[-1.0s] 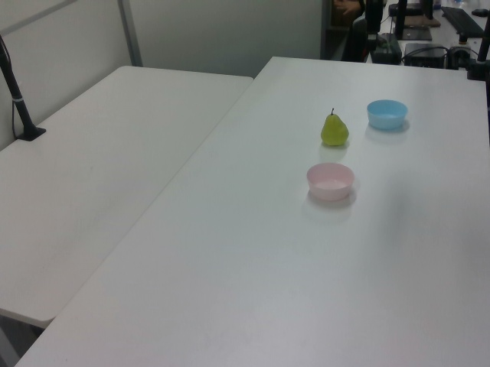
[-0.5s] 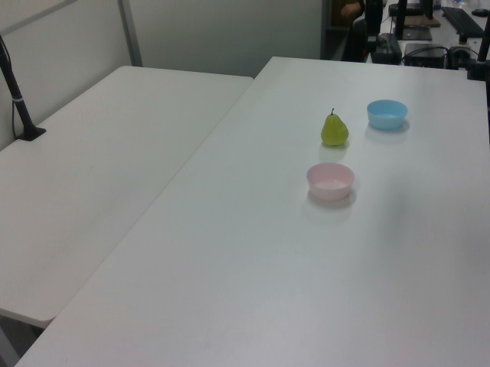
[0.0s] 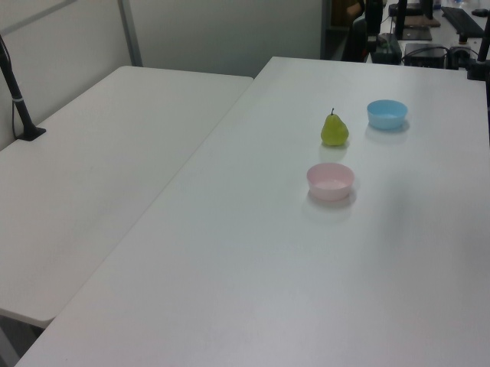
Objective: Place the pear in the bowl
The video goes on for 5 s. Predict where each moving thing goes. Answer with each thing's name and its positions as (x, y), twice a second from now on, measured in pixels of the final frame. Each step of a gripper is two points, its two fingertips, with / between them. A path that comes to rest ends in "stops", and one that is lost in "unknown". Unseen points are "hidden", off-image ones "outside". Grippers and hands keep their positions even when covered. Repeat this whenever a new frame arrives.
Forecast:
green pear: (335, 131) (335, 131) (335, 131) (335, 131) (335, 131) (334, 131) (333, 127) (330, 115) (330, 94) (334, 83) (337, 97)
gripper: (370, 39)/(370, 52) (368, 44)/(375, 57) (360, 60)/(368, 74) (350, 66)/(353, 80) (336, 99)/(336, 114) (337, 115)/(337, 130) (336, 126)/(336, 137) (332, 121)/(334, 132) (331, 88)/(331, 99) (334, 76)/(332, 87) (342, 94)/(340, 103)

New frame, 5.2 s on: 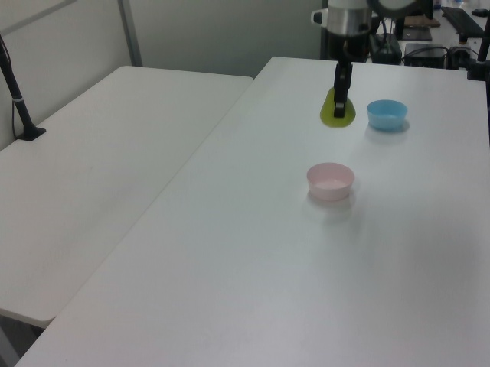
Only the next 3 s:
green pear: (338, 109) (330, 138) (325, 157) (331, 173) (334, 177) stops
gripper: (340, 108)/(338, 118) (333, 136)/(330, 147) (328, 154)/(325, 166) (333, 168)/(331, 181) (335, 163)/(329, 182) (333, 139)/(323, 157) (349, 79)/(337, 94)

